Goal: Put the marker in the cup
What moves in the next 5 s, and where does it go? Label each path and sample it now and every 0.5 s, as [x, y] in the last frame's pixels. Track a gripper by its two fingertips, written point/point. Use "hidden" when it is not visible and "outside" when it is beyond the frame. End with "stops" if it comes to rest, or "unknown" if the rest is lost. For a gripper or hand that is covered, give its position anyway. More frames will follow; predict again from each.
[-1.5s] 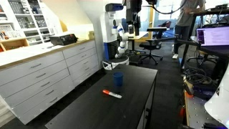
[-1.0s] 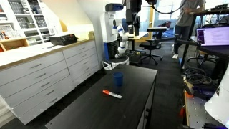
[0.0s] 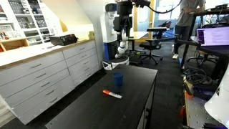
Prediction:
black two-finger robot gripper: [120, 41]/[128, 37] [115, 51]/[123, 46] [110, 61]/[119, 55] [107, 71]/[116, 64] [105, 76]/[114, 69] [104, 79]/[113, 70] [104, 81]/[112, 72] [104, 81]/[112, 72] [102, 59]/[113, 52] [102, 39]/[113, 34] [102, 38]/[114, 33]

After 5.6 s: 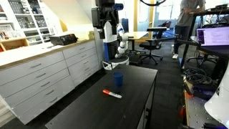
black two-finger robot gripper: [102, 39]/[114, 34] [102, 39]/[114, 35] [102, 46]/[114, 40] [100, 53]/[112, 47] [98, 61]/[110, 53] [97, 68]/[108, 60] [99, 75]/[110, 67] [102, 82]/[111, 73] [103, 84]/[113, 75] stops

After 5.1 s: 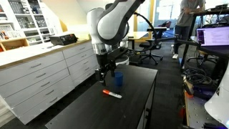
white marker with orange cap: [112, 94] [112, 94] [112, 94] [112, 94] [112, 94] [112, 94] [112, 94] [112, 91] [111, 89] [109, 85] [106, 78]
black two-finger robot gripper: [104, 86]/[113, 77] [102, 89]/[111, 80] [102, 91]/[111, 82] [103, 93]/[112, 84] [104, 95]/[112, 86] [105, 97]/[111, 89] [106, 95]/[109, 90] [105, 92]/[107, 88] [104, 90]/[106, 87] [102, 85]/[104, 82] [99, 77]/[100, 75]

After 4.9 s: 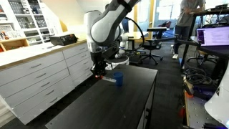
white marker with orange cap: [106, 78] [102, 71] [103, 68] [105, 65] [106, 60] [107, 57] [107, 56] [110, 54] [113, 52] [116, 52] [117, 52]
black two-finger robot gripper: [99, 78]/[101, 76] [95, 70]/[97, 68] [96, 67]/[98, 64] [98, 62]/[99, 60] [100, 57]/[101, 55] [101, 54]/[103, 52] [101, 52]/[103, 49] [104, 49]/[106, 47] [108, 48]/[111, 46] [111, 47]/[114, 45] [114, 47]/[116, 46]

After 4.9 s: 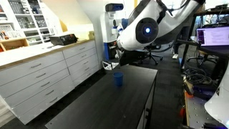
white marker with orange cap: [117, 52] [118, 55] [119, 60] [118, 63] [116, 64] [115, 65] [115, 66] [115, 67] stops
black two-finger robot gripper: [113, 47]/[116, 45] [114, 50]/[117, 49] [115, 54]/[118, 53] [115, 57]/[118, 56] [112, 59]/[115, 58] [111, 59]/[113, 58] [111, 60]/[114, 59] [112, 61]/[114, 60] stops

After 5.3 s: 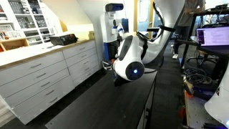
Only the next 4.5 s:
white marker with orange cap: [116, 68] [116, 72] [117, 76] stops
black two-finger robot gripper: [112, 63]/[116, 61] [110, 64]/[118, 61] [108, 65]/[120, 61] [108, 65]/[120, 60] [108, 65]/[120, 60] [108, 64]/[119, 59] [107, 62]/[118, 58] [106, 61]/[117, 56] [106, 63]/[117, 58] [107, 67]/[117, 61]

